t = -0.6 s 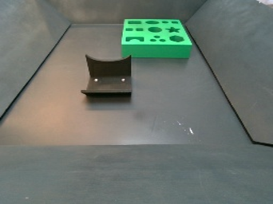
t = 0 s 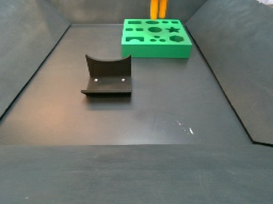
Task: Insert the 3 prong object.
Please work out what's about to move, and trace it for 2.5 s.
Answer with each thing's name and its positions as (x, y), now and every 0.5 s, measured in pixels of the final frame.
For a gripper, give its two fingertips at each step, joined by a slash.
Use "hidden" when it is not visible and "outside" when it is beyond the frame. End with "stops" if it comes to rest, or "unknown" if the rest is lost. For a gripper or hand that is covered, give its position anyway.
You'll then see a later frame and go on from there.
orange three-prong peg: (159, 2) (158, 3) (160, 13) (161, 22) (159, 27) (158, 33)
robot gripper: outside outside outside (154, 16)/(172, 22) (152, 22)/(170, 28) (151, 29)/(169, 35)

